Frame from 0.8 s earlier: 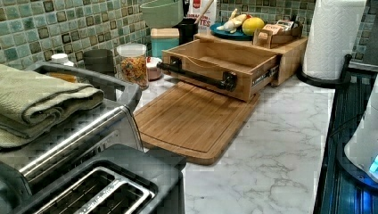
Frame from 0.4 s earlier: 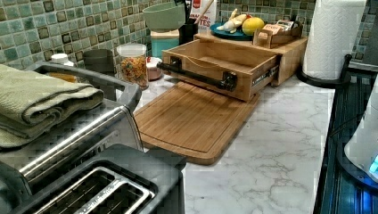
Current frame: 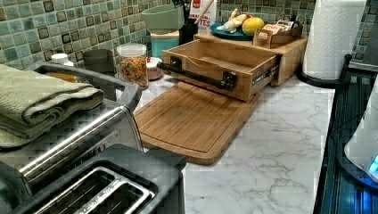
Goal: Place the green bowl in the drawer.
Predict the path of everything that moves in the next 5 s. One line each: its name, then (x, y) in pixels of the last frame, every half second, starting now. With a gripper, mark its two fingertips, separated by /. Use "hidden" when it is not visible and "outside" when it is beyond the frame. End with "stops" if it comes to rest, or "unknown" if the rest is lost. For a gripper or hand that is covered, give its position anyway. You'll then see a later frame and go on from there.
green bowl: (163, 20) (172, 16) (190, 13) (206, 20) (206, 29) (212, 46) (223, 61) (229, 68) stops
black robot gripper: (179, 16)/(184, 15) (189, 15)/(193, 15) (204, 15)/(209, 16) (218, 24)/(222, 25) (217, 33)/(221, 34) (222, 51)/(227, 53) (233, 66)/(237, 67) (233, 70)/(249, 72) (229, 67)/(254, 70) stops

